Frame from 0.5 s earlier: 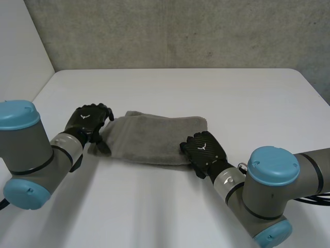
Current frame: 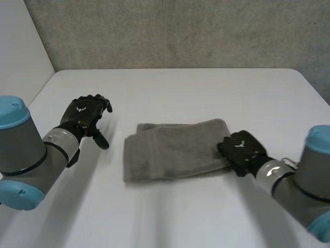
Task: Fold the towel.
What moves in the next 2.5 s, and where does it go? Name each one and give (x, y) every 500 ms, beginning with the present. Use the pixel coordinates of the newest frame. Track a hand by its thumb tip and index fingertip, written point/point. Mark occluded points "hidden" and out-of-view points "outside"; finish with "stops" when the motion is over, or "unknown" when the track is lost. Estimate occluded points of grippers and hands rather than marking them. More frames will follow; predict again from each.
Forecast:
gray towel: (176, 150) (168, 153) (162, 161) (159, 164) stops
left hand: (106, 147)/(110, 111) (111, 112)/(111, 73) (126, 124)/(128, 86) (131, 130)/(134, 91) stops
right hand: (227, 162)/(219, 149) (153, 157)/(143, 147) (176, 164)/(157, 129) (190, 157)/(171, 110) (197, 139)/(186, 90) (202, 125)/(197, 74)

